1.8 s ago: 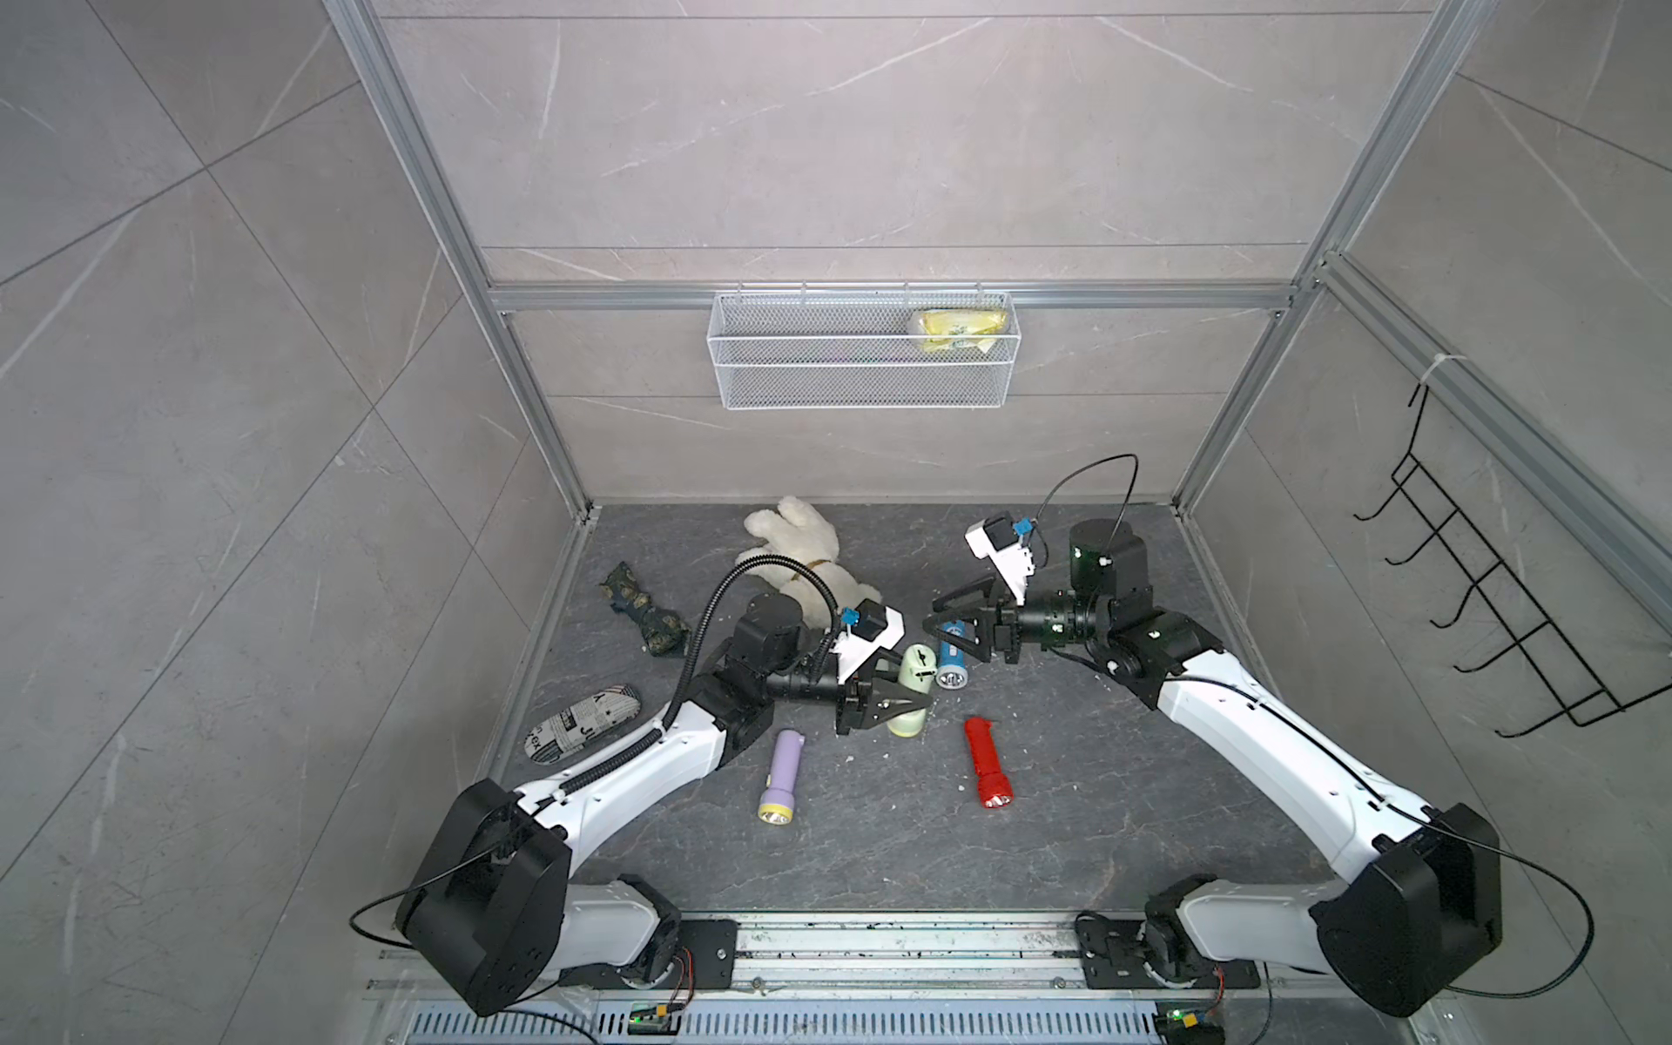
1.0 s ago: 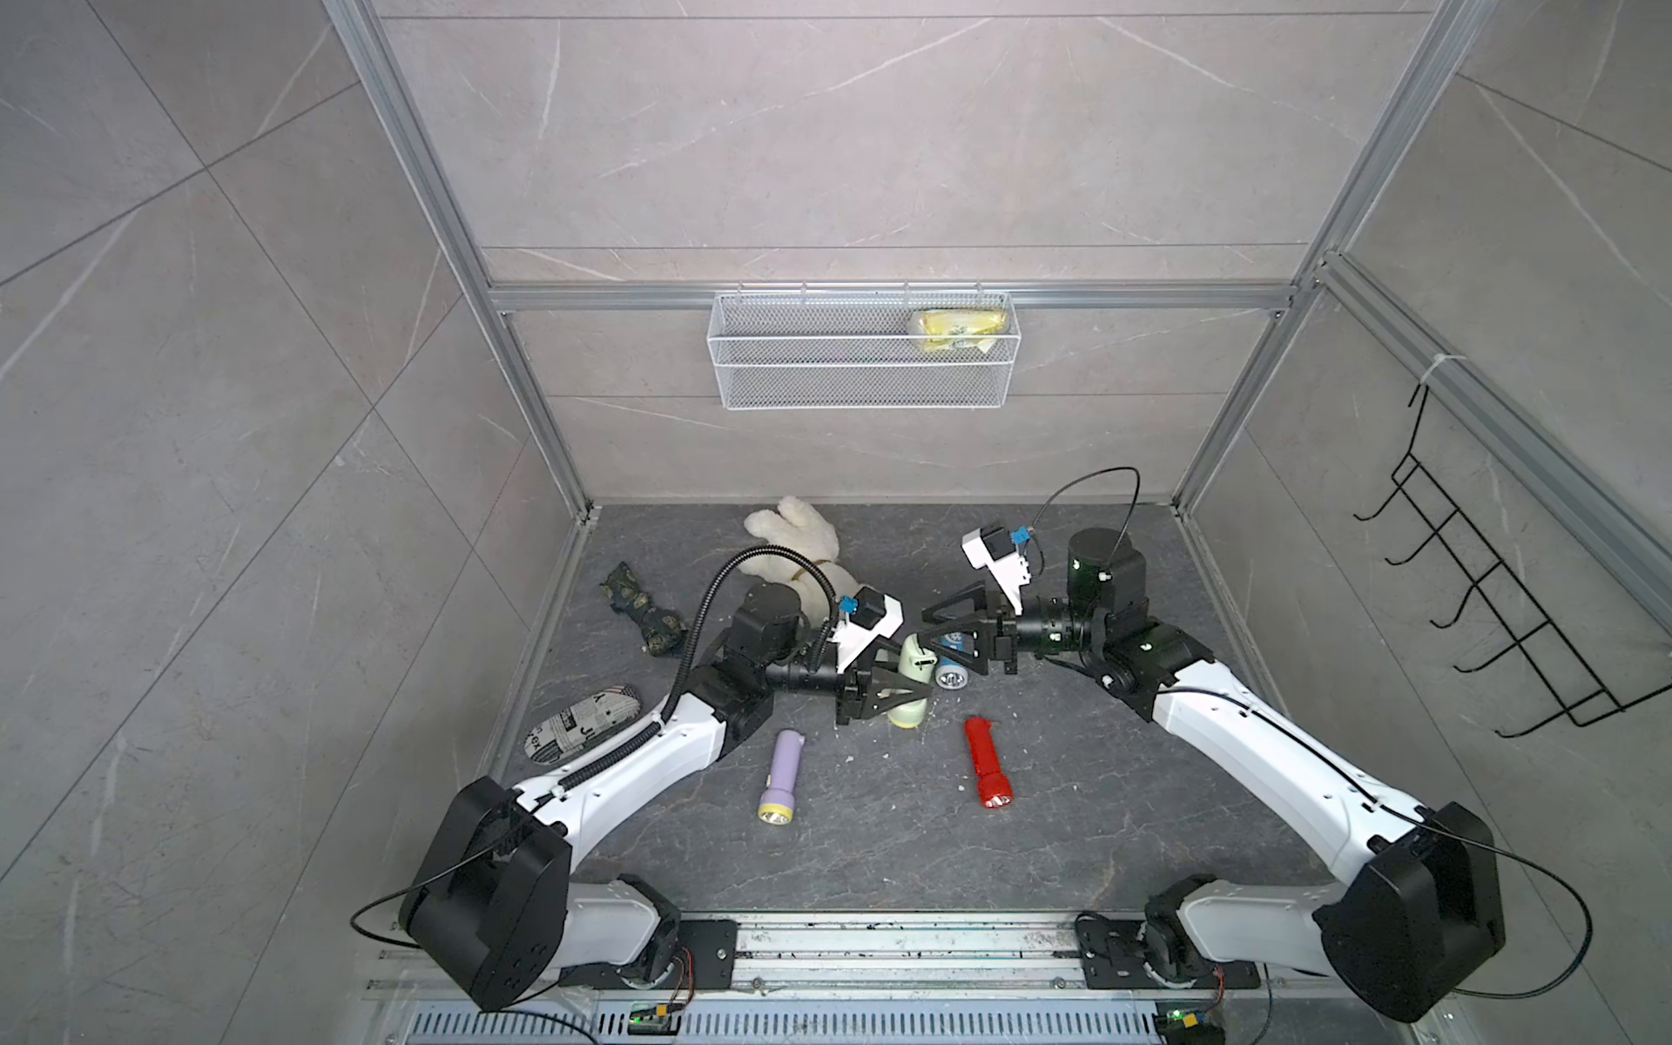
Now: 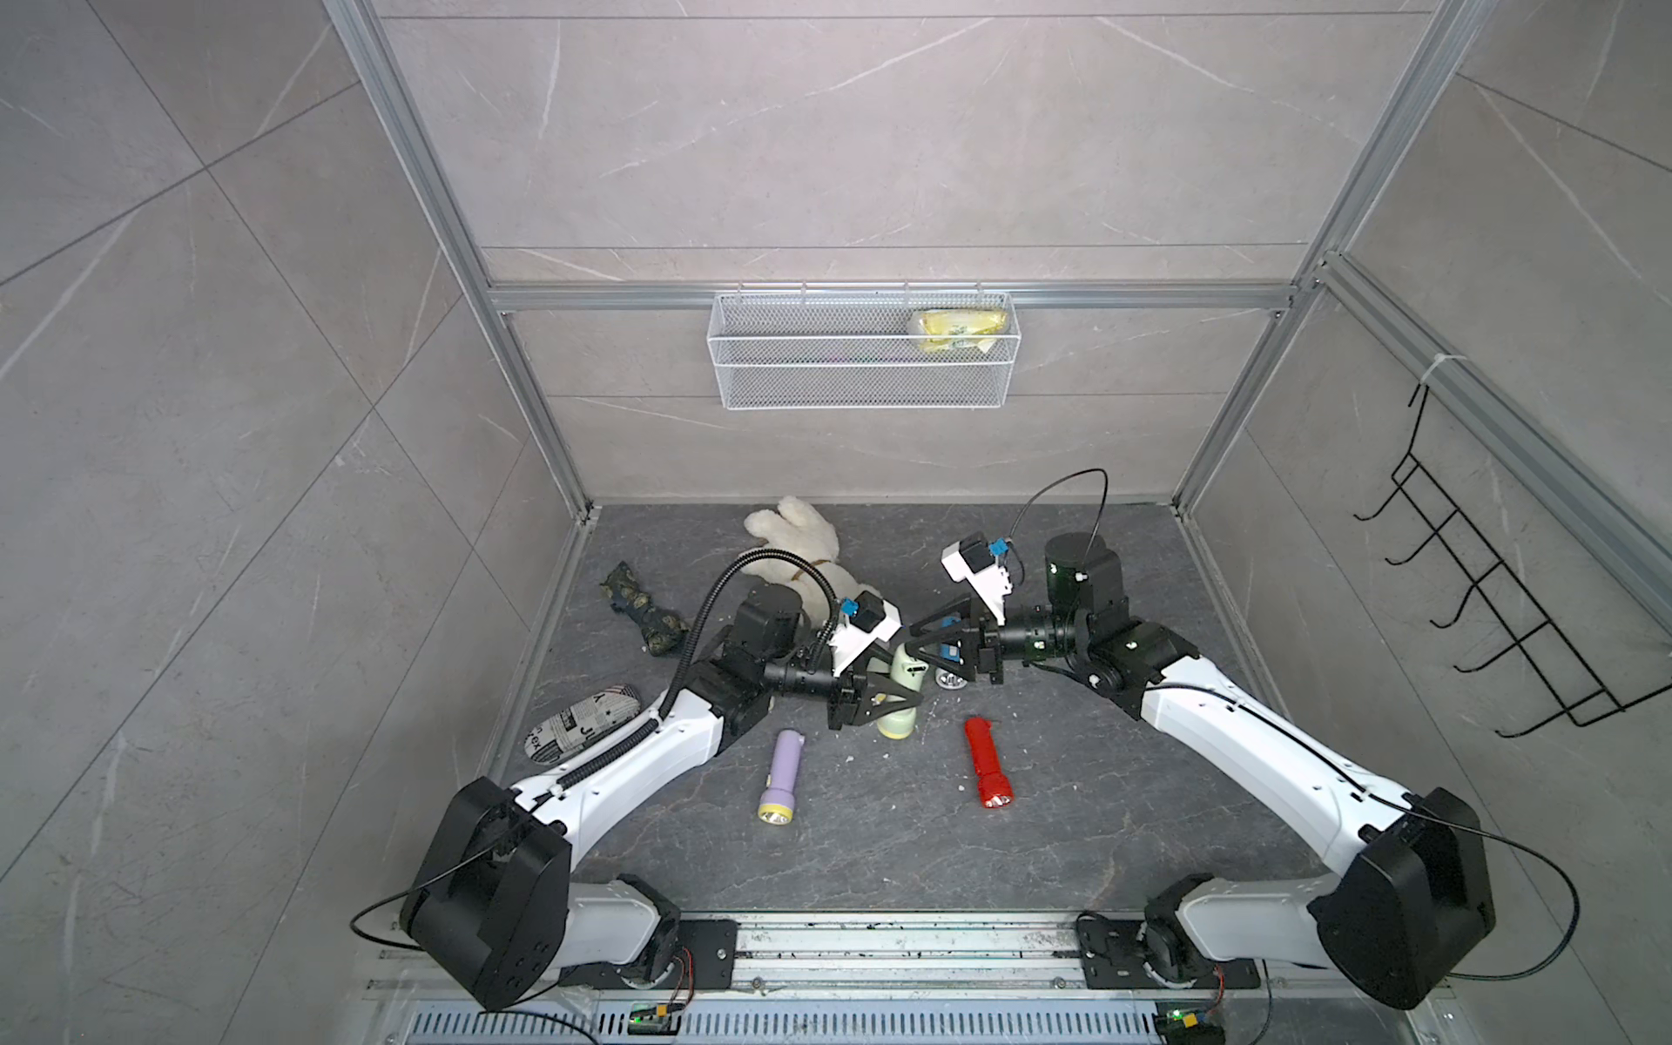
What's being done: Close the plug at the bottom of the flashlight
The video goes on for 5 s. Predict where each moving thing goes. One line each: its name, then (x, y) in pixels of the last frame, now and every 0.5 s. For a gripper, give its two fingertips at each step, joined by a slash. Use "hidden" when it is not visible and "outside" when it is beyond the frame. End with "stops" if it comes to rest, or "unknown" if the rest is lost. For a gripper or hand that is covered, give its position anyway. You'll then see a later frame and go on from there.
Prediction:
pale green flashlight: (901, 690) (896, 690) (894, 682) (907, 666) (920, 671) (901, 727) (888, 763) (878, 786) stops
robot's left gripper: (916, 677)/(920, 699) (911, 674)/(916, 696) (907, 668)/(914, 690) (923, 650)/(926, 679) (931, 659)/(938, 685) (920, 725)/(940, 738) (871, 762)/(895, 766) (870, 782)/(895, 784) (861, 766)/(901, 768) (928, 733)/(978, 738) (952, 744)/(999, 752)
robot's right gripper: (906, 651)/(910, 632) (898, 639)/(898, 638) (895, 630)/(897, 623) (904, 614)/(918, 604) (923, 614)/(943, 606) (974, 617)/(1017, 609) (994, 620)/(1038, 616) (990, 619)/(1033, 615) (991, 617)/(1034, 613) (1048, 624)/(1097, 629) (1063, 623)/(1114, 632)

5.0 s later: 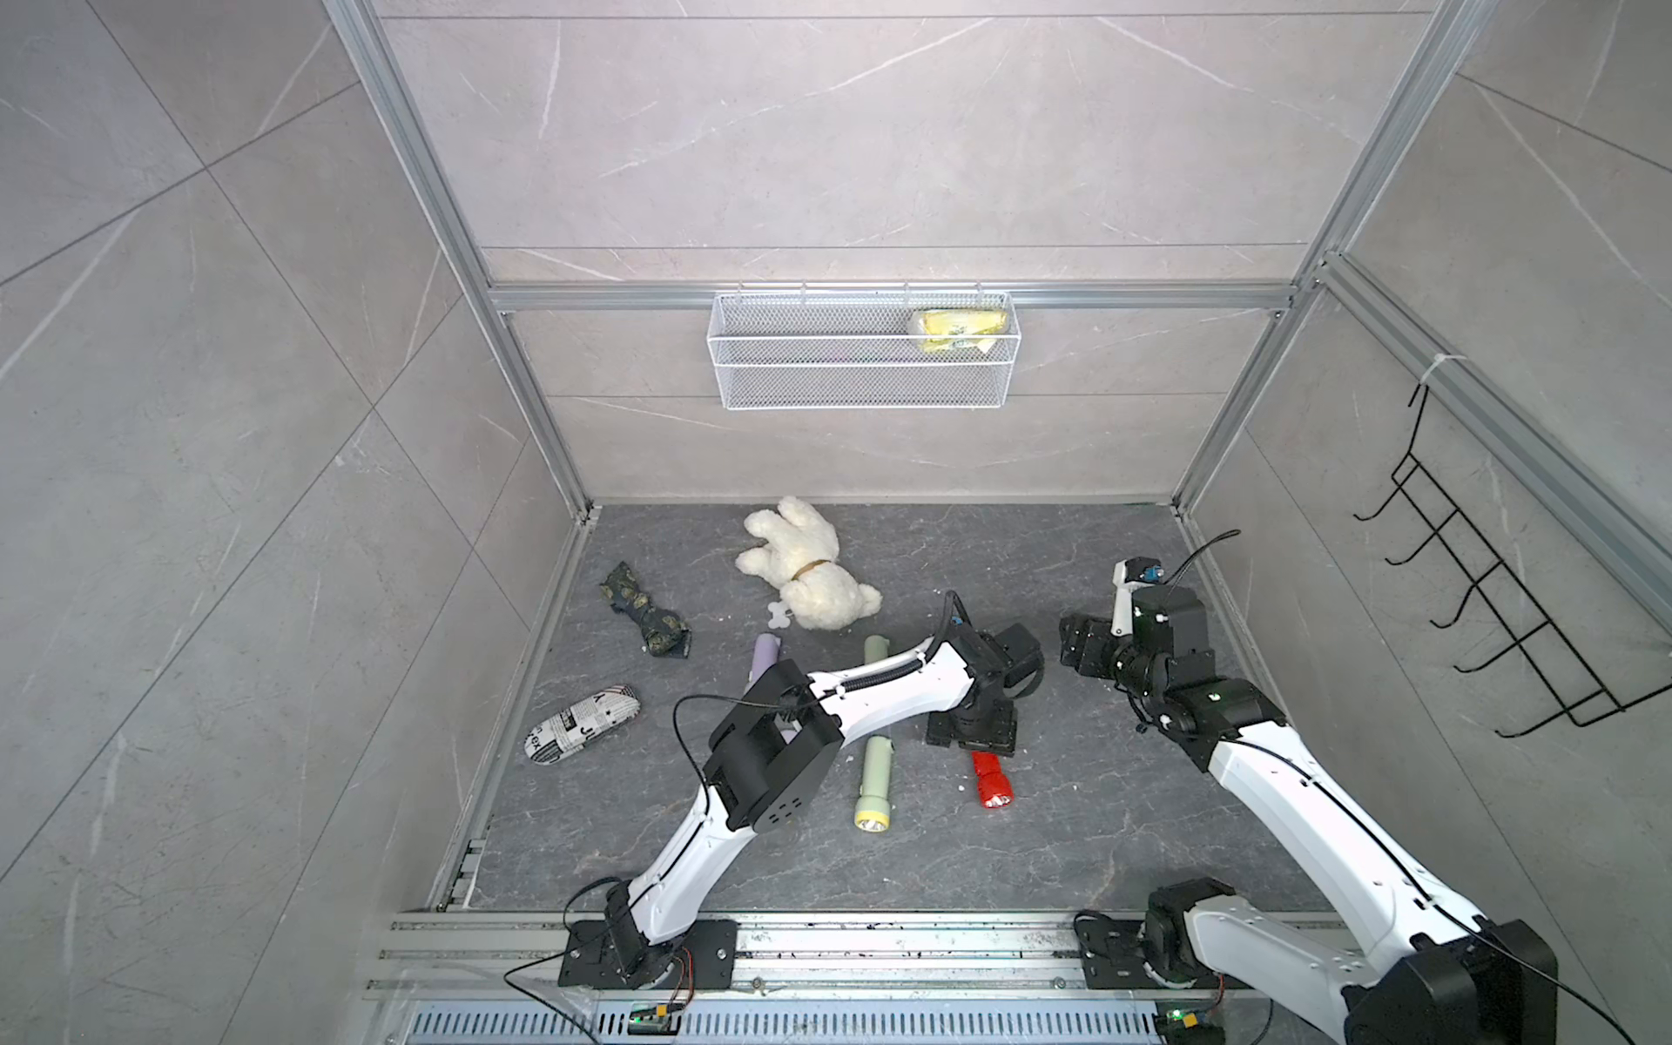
red flashlight: (987, 760) (964, 765) (956, 763) (967, 750) (943, 653) (917, 630) (921, 665) (920, 677) (917, 674) (916, 676) (907, 692)
robot's left gripper: (952, 744)/(999, 752) (940, 759)/(978, 769) (948, 768)/(971, 774) (954, 744)/(977, 753) (933, 655)/(953, 668) (920, 618)/(937, 633) (930, 664)/(938, 687) (925, 657)/(933, 680) (926, 658)/(934, 681) (926, 663)/(933, 687) (920, 679)/(926, 703)
robot's right gripper: (1063, 623)/(1114, 632) (1056, 624)/(1105, 632) (1055, 624)/(1104, 632) (1044, 624)/(1090, 630) (1006, 604)/(1043, 604) (961, 590)/(981, 577) (922, 625)/(930, 600) (919, 644)/(925, 620) (920, 644)/(921, 624) (919, 644)/(918, 630) (910, 656)/(908, 645)

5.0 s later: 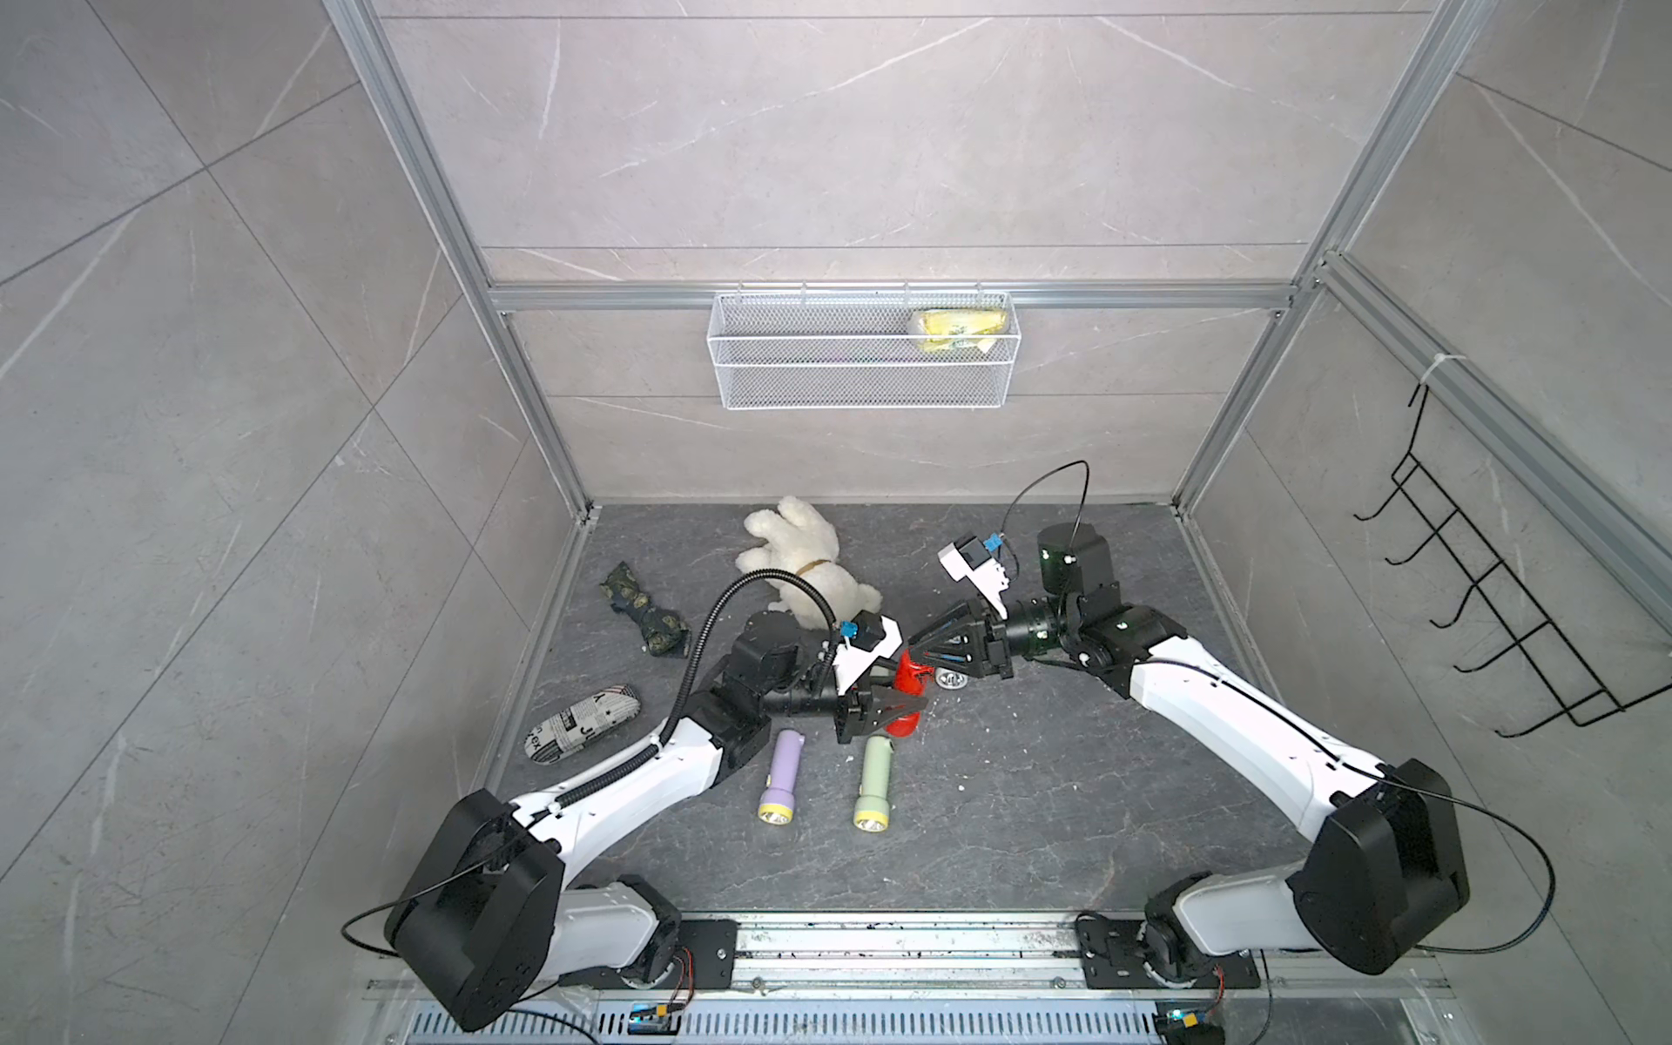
red flashlight: (907, 692) (904, 700) (920, 656) (922, 663) (958, 699) (989, 728) (977, 747) (964, 760) stops
robot's left gripper: (920, 679)/(926, 703) (915, 685)/(921, 709) (931, 639)/(936, 670) (930, 639)/(935, 671) (970, 689)/(976, 718) (995, 730)/(1008, 752) (968, 737)/(991, 746) (951, 754)/(974, 760) (942, 757)/(965, 761) (931, 746)/(995, 756) (835, 636)/(900, 638)
robot's right gripper: (910, 656)/(908, 645) (901, 656)/(900, 649) (885, 669)/(885, 669) (894, 645)/(895, 644) (928, 637)/(929, 637) (1023, 630)/(1029, 629) (1055, 623)/(1102, 625) (1060, 625)/(1110, 628) (1065, 623)/(1115, 626) (1067, 623)/(1118, 627) (1075, 654)/(1127, 659)

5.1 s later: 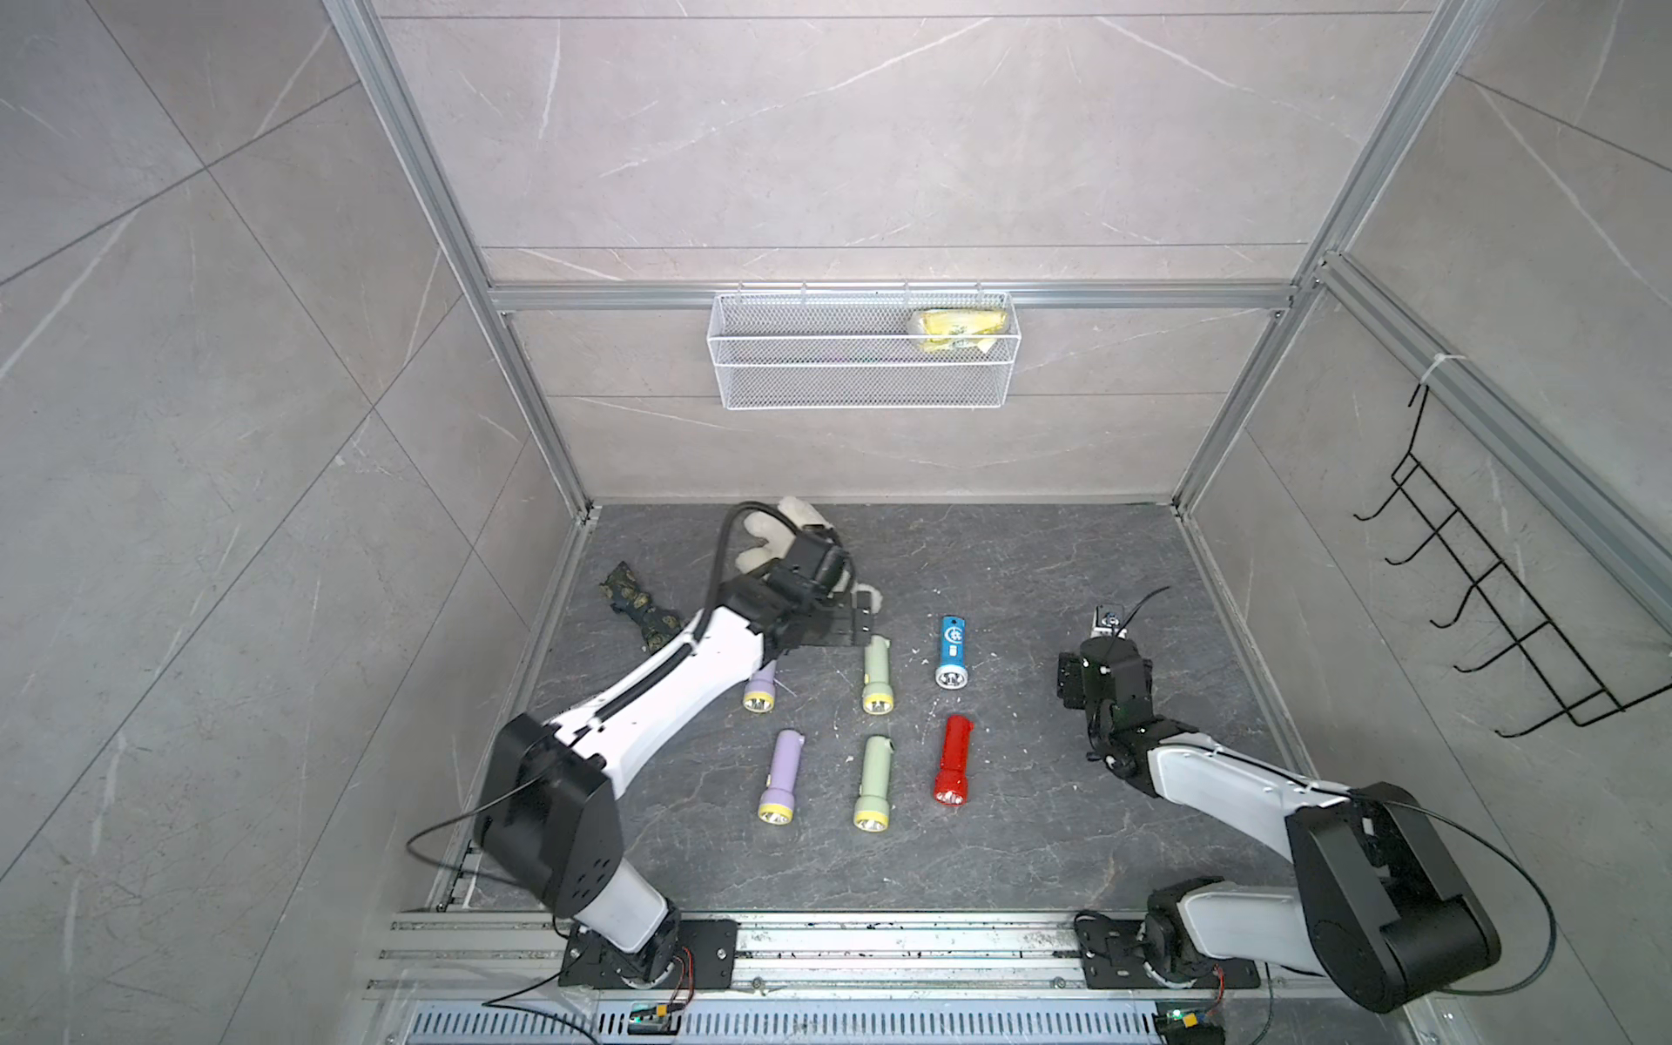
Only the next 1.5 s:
robot's left gripper: (800, 621)/(865, 622) (641, 649)/(707, 640) (642, 626)/(706, 627) (625, 681)/(685, 674)

